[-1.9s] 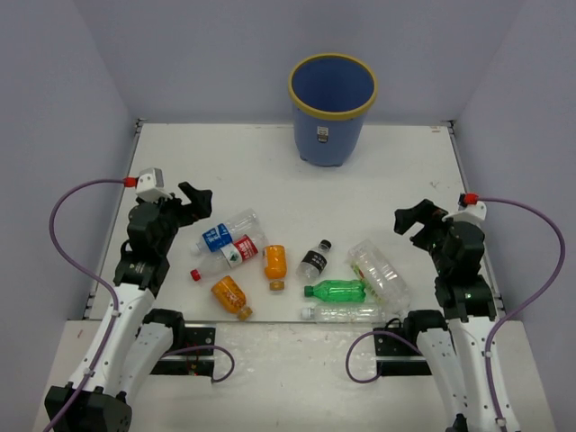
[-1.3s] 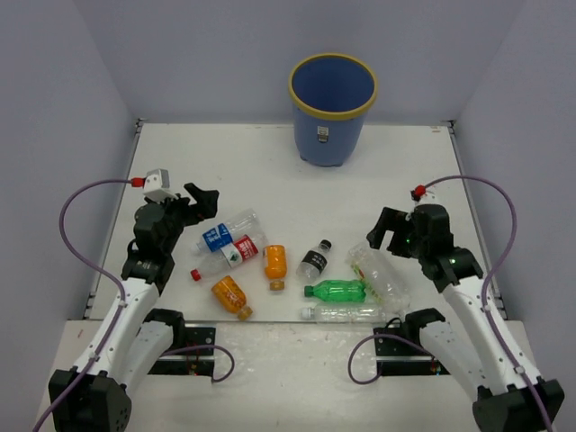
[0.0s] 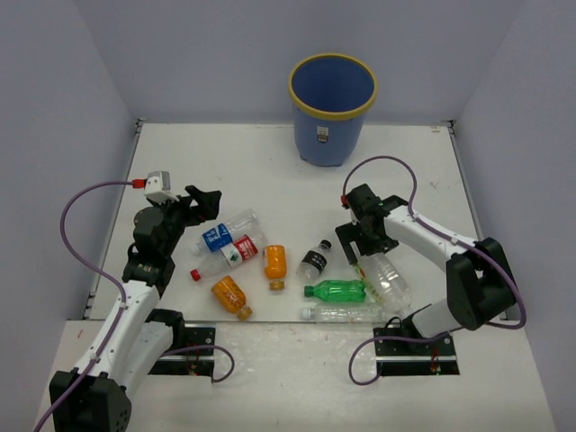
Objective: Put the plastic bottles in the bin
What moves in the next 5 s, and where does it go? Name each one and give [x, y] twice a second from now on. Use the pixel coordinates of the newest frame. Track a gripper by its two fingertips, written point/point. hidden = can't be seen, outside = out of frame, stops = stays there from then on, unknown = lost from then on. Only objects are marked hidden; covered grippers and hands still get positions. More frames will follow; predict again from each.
large clear square bottle: [382, 277] [381, 254] [364, 101] [342, 42] [336, 84] [323, 95] [314, 102] [313, 104] [316, 105] [328, 109] [332, 117]
clear bottle with red label: [230, 256] [230, 256] [230, 256] [230, 256] [230, 256] [230, 256] [230, 256] [230, 256] [230, 256] [238, 262] [243, 263]
robot's left gripper: [192, 196]/[218, 191] [190, 196]/[217, 191] [188, 198]/[215, 192] [189, 200]/[216, 193] [183, 207]/[210, 198] [179, 216]/[205, 205] [194, 227]/[219, 216] [201, 228]/[227, 220] [211, 229]/[238, 226] [219, 233]/[247, 235] [224, 231]/[240, 233]
robot's right gripper: [354, 263]/[382, 252] [361, 229]/[384, 222] [360, 88]/[391, 84] [335, 9]/[366, 7] [326, 43]/[363, 42] [357, 39]/[400, 37] [381, 153]/[416, 158] [376, 189]/[409, 195] [373, 193]/[404, 199] stops

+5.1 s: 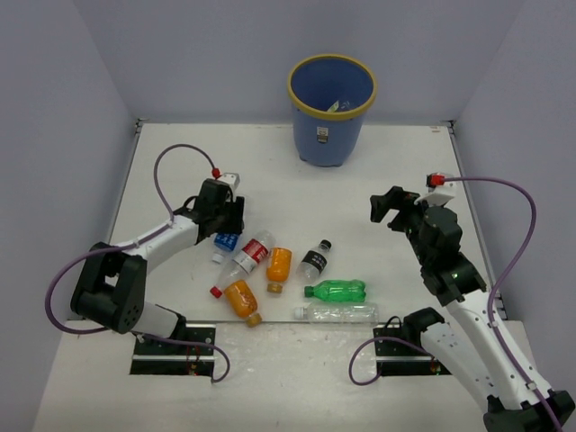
clear bottle with blue label: [229, 231] [252, 149] [273, 45] [312, 51] [337, 101] [337, 106] stops
small bottle with black label: [313, 262] [313, 262] [313, 262] [313, 262] [313, 262] [313, 262] [313, 262] [313, 262] [313, 262] [321, 229] [332, 172]
orange bottle: [242, 301] [249, 299] stops
robot's left gripper: [226, 224]/[242, 226] [247, 145]/[263, 152] [266, 35]/[284, 40] [310, 49]/[324, 52] [316, 64]/[341, 71] [314, 64]/[342, 73] [240, 153]/[271, 162] [219, 213]/[249, 213] [210, 215]/[240, 211] [204, 213]/[234, 208] [203, 214]/[233, 208]
robot's right gripper: [373, 196]/[404, 201] [372, 197]/[403, 201] [375, 198]/[406, 203] [384, 197]/[415, 205] [385, 196]/[417, 205] [378, 199]/[409, 205] [344, 219]/[370, 220] [315, 247]/[340, 250] [304, 250]/[327, 257] [313, 247]/[324, 251] [334, 153]/[348, 155]

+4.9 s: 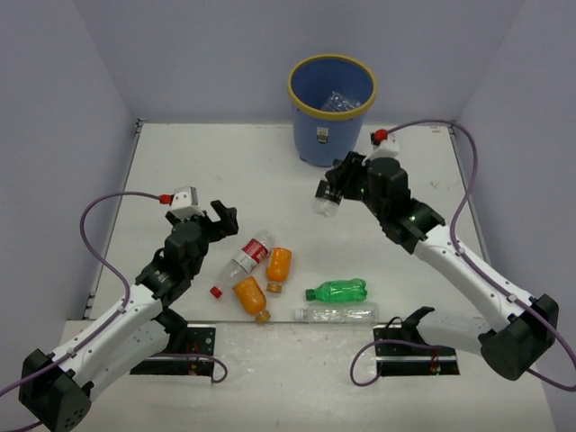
clear bottle with red label: [244, 263] [244, 263] [244, 263] [244, 263] [244, 263] [244, 263] [243, 261] [247, 240] [265, 171] [295, 87] [297, 74]
small bottle with black label: [329, 190] [352, 54] [338, 77] [336, 98] [335, 112] [335, 112] [335, 112] [335, 112] [335, 112] [332, 111] [325, 108]
robot's left gripper: [203, 214]/[233, 208] [204, 216]/[234, 210] [205, 217]/[235, 211] [211, 219]/[241, 215] [235, 232]/[263, 235] [237, 252]/[265, 258] [232, 254]/[256, 260] [238, 234]/[255, 237] [258, 156]/[277, 157] [304, 43]/[325, 44] [301, 65]/[320, 62]
robot's right gripper: [329, 173]/[342, 175] [360, 24]/[378, 30] [340, 57]/[354, 60] [332, 53]/[367, 59] [362, 154]/[396, 160] [362, 205]/[391, 210] [363, 206]/[393, 211] [371, 207]/[400, 214] [376, 209]/[405, 217] [388, 208]/[418, 220] [388, 208]/[418, 221]

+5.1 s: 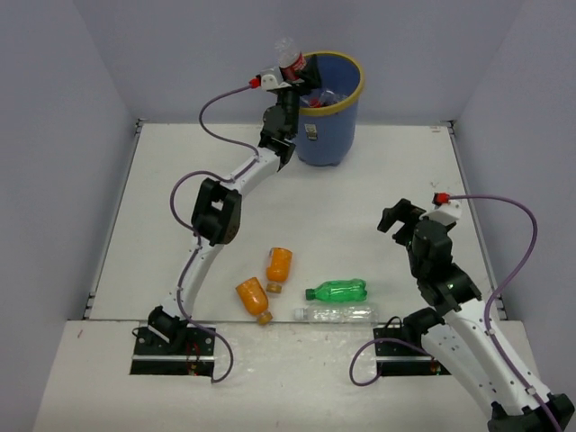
clear bottle with blue label: [328, 103] [341, 109] [340, 110] [340, 110] [340, 110] [340, 110] [340, 110] [340, 110] hidden [340, 110] [340, 110]
clear bottle with red label: [298, 71] [315, 97] stops
small bottle with black label: [324, 107] [337, 113] [337, 113] [337, 113] [337, 113] [337, 113] [337, 113] [337, 113] hidden [337, 113] [337, 113]
orange bottle: [278, 268] [278, 268] [278, 268] [278, 268] [278, 268] [278, 257] [303, 174] [344, 62] [332, 88] [319, 110] [317, 112]
blue bin with yellow rim: [322, 107] [334, 112] stops
robot's left gripper: [288, 62]/[314, 57] [299, 53]/[328, 51] [260, 68]/[296, 73] [210, 239]/[236, 231] [205, 254]/[230, 243] [203, 256]/[229, 245] [206, 257]/[232, 248] [207, 261]/[235, 253] [212, 262]/[239, 256] [222, 267]/[249, 262] [228, 281]/[255, 279]
robot's right gripper: [386, 209]/[416, 221] [382, 211]/[413, 222] [363, 221]/[391, 227] [299, 256]/[326, 250] [269, 262]/[298, 259] [272, 258]/[285, 258] [301, 162]/[316, 162] [344, 25]/[363, 27] [323, 54]/[357, 56] [343, 75]/[380, 78] [359, 134]/[391, 142]

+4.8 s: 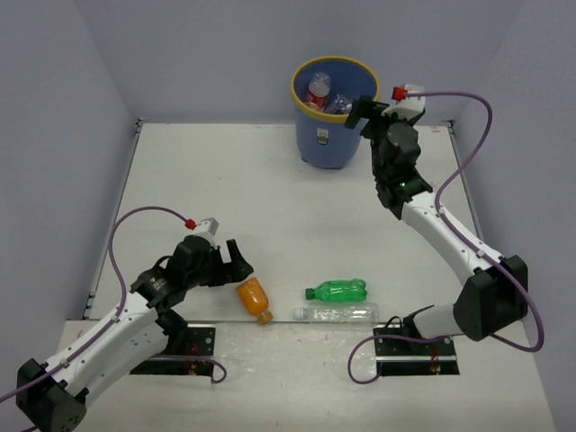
orange bottle: [254, 300] [254, 300] [256, 304] [285, 245] [328, 128] [332, 90] [321, 103] stops
robot's left gripper: [226, 273]/[252, 269] [232, 288]/[259, 287] [247, 289]/[263, 289] [265, 244]/[281, 245] [327, 102]/[347, 106] [314, 60]/[331, 59] [316, 65]/[343, 64] [295, 58]/[327, 68] [236, 150]/[267, 160] [208, 199]/[240, 198] [201, 203]/[233, 199]
robot's right gripper: [356, 100]/[391, 107] [373, 140]/[405, 150] [405, 188]/[430, 206] [407, 205]/[429, 224] [411, 208]/[432, 227] [412, 210]/[433, 228] [405, 211]/[427, 229] [388, 215]/[409, 232] [364, 238]/[386, 255] [343, 263]/[373, 276] [333, 268]/[362, 282]

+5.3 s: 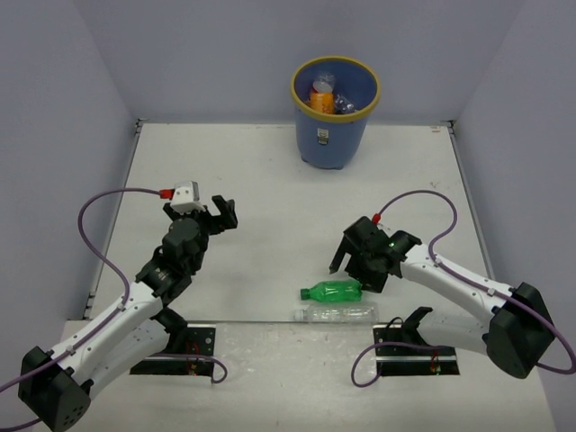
green bottle: [333, 292] [334, 295] [334, 294] [334, 293] [334, 290] [332, 284] [330, 264] [342, 168] [338, 101] [335, 91] [336, 93]
slim clear bottle with white cap: [337, 313] [335, 316] [335, 315] [336, 314] [336, 313] [342, 314] [365, 325] [353, 323] [328, 315] [316, 312] [313, 311]
robot's left gripper: [199, 204]/[231, 199] [199, 204]/[231, 200] [199, 205]/[231, 200] [199, 205]/[231, 201] [198, 205]/[230, 200] [196, 204]/[228, 199] [194, 204]/[226, 199] [195, 205]/[226, 199] [205, 204]/[236, 200] [223, 207]/[253, 209] [256, 216]/[281, 225]
robot's right gripper: [332, 272]/[361, 287] [335, 283]/[366, 297] [334, 283]/[366, 295] [321, 285]/[352, 297] [317, 281]/[347, 296] [320, 280]/[343, 291] [324, 261]/[342, 268] [338, 154]/[356, 162] [334, 45]/[358, 55] [335, 54]/[369, 63] [378, 102]/[416, 113]

